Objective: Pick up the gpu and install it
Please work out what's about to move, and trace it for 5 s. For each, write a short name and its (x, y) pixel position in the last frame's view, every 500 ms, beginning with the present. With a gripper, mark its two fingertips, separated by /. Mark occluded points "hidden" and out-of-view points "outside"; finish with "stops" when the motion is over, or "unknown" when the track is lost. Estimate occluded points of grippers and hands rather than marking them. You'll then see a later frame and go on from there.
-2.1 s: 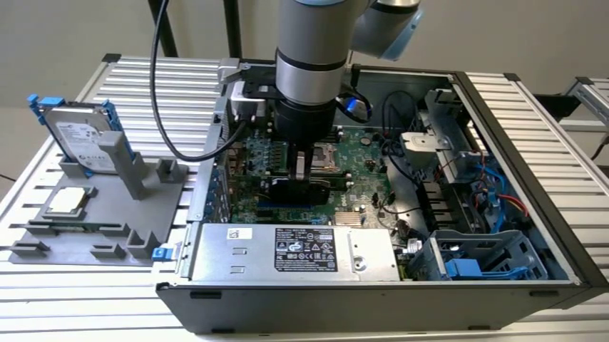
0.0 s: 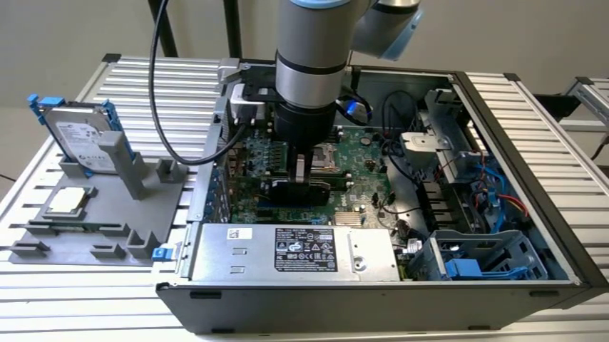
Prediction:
gripper: (297, 191)/(297, 191) (297, 191)/(297, 191) (297, 192)/(297, 192) (297, 193)/(297, 193) (297, 193)/(297, 193) (297, 193)/(297, 193) (297, 194)/(297, 194) (298, 169)/(297, 210) (298, 166)/(297, 208) (299, 157)/(298, 199) (300, 147)/(300, 189)

